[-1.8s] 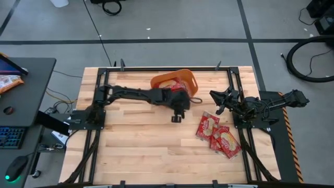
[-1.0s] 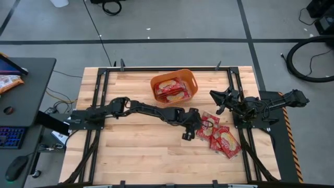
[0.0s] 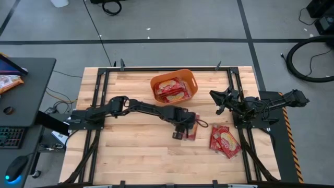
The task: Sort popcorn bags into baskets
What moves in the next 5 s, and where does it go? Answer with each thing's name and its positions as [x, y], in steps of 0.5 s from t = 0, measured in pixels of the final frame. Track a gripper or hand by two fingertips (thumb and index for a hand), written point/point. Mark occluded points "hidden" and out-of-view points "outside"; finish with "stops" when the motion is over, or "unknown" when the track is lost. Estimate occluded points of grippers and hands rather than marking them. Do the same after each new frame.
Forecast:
red popcorn bag: [189, 126] [186, 126] [188, 126] [190, 125] [191, 125] [191, 126] [191, 125] [188, 122] [184, 95] [179, 88] [174, 87]
robot's left gripper: [186, 125]/[185, 129] [179, 120]/[177, 123] [179, 123]/[175, 124] [184, 120]/[179, 121] [187, 121]/[182, 120] [187, 124]/[182, 123] [185, 125]/[181, 124] [183, 124]/[183, 124] [183, 96]/[183, 97] [166, 86]/[167, 87] [178, 93]/[178, 97]

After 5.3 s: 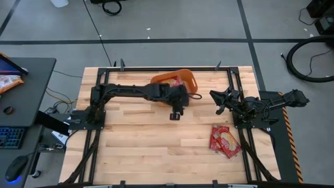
red popcorn bag: [228, 143] [228, 143] [228, 143] [228, 143] [228, 143] [228, 143] [228, 143] [221, 140] [205, 135] [188, 130] [178, 127]
red popcorn bag: [219, 139] [219, 139] [219, 139] [219, 139] [219, 139] [219, 139] [219, 139] [213, 138] [198, 136] [182, 134] [173, 133]
robot's left gripper: [185, 104]/[184, 109] [183, 114]/[182, 118] [174, 117]/[173, 122] [163, 112]/[162, 116] [153, 109]/[153, 113] [151, 108]/[151, 112] [151, 108]/[151, 112] [151, 108]/[151, 112] [151, 107]/[151, 112] [155, 112]/[154, 117] [163, 116]/[163, 121]
robot's right gripper: [210, 92]/[211, 91] [210, 92]/[211, 91] [210, 93]/[211, 91] [210, 93]/[211, 91] [212, 92]/[212, 91] [203, 103]/[203, 102] [208, 129]/[208, 127] [225, 133]/[227, 132] [221, 139]/[223, 138] [182, 130]/[181, 129] [184, 120]/[183, 118]

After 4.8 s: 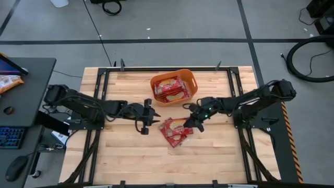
red popcorn bag: [178, 127] [178, 127] [178, 127] [178, 127] [178, 127] [177, 125] [175, 117] [177, 99] [173, 92] [169, 85] [169, 85]
robot's left gripper: [161, 117]/[160, 121] [166, 116]/[167, 121] [172, 118]/[173, 124] [179, 124]/[179, 131] [180, 130]/[179, 137] [179, 128]/[178, 134] [176, 126]/[176, 126] [175, 99]/[175, 99] [170, 85]/[170, 87] [172, 118]/[170, 123] [165, 132]/[162, 136]
robot's right gripper: [184, 127]/[184, 126] [186, 112]/[185, 110] [194, 105]/[193, 103] [200, 106]/[200, 104] [204, 108]/[203, 106] stops

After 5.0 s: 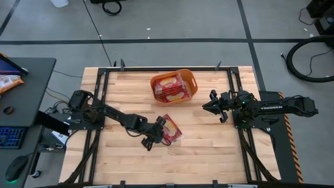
red popcorn bag: [169, 129] [169, 129] [170, 128] [174, 117] [174, 87] [170, 83] stops
robot's left gripper: [165, 132]/[162, 136] [163, 129]/[159, 134] [162, 128]/[161, 130] [170, 121]/[170, 122] [167, 86]/[167, 87] [166, 84]/[168, 88] [168, 78]/[168, 83] [166, 81]/[167, 84] [166, 78]/[167, 82] [171, 84]/[172, 88] [160, 90]/[161, 93]

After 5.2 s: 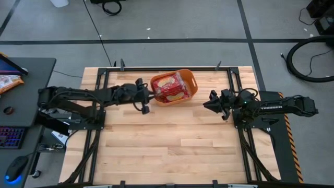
robot's left gripper: [157, 94]/[158, 96] [151, 98]/[151, 101] [144, 100]/[145, 102] [137, 98]/[138, 100] [131, 96]/[132, 98] [132, 105]/[132, 107] [132, 107]/[132, 110] stops
robot's right gripper: [204, 105]/[203, 104] [205, 106]/[204, 104] [222, 102]/[220, 100] [237, 100]/[235, 98] [219, 106]/[218, 104] [212, 116]/[211, 115] stops

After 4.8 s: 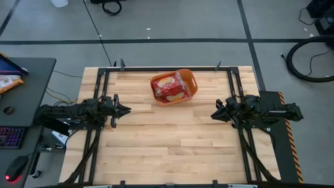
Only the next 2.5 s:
human hand: outside outside [1, 170]/[10, 158] [5, 169]/[17, 154] stops

